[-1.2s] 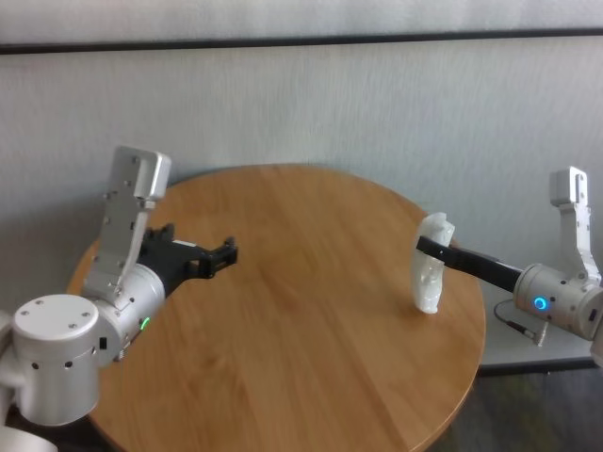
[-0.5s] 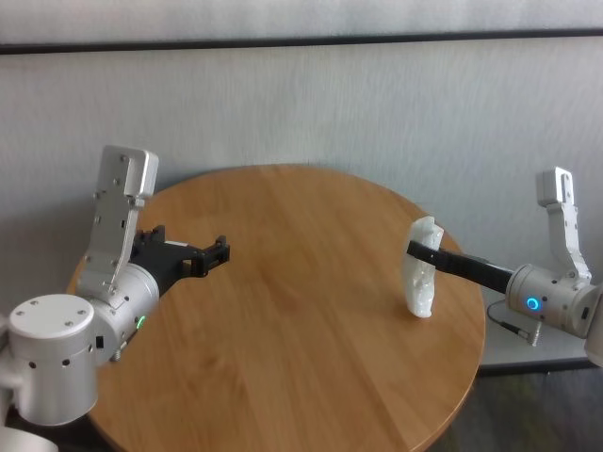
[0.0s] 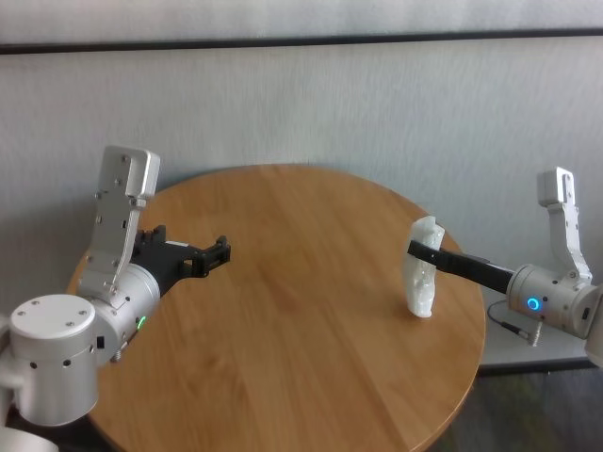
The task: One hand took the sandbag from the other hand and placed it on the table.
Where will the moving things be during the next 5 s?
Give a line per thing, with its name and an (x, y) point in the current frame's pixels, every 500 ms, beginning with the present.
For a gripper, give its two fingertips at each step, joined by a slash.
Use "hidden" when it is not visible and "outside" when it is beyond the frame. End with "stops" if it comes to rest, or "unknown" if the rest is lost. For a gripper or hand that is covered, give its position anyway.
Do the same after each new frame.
white sandbag: (423, 266) (398, 262) (372, 263) (346, 273) (320, 282) (311, 285) stops
robot's right gripper: (409, 244)/(428, 249) (406, 243)/(432, 249) (404, 242)/(436, 250) (402, 240)/(434, 247) (399, 238)/(430, 245) (392, 236)/(424, 239) (375, 232)/(408, 229) (355, 229)/(388, 223) (331, 229)/(363, 221) (310, 229)/(342, 219) (294, 230)/(326, 219)

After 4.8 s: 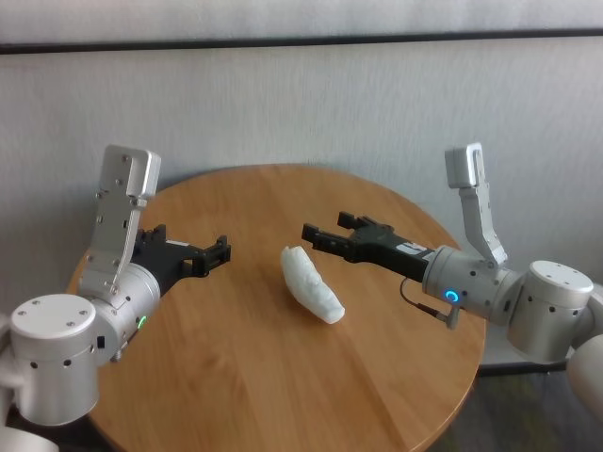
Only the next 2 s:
robot's right gripper: (301, 229)/(333, 219) (285, 233)/(317, 222) (273, 236)/(305, 225) stops

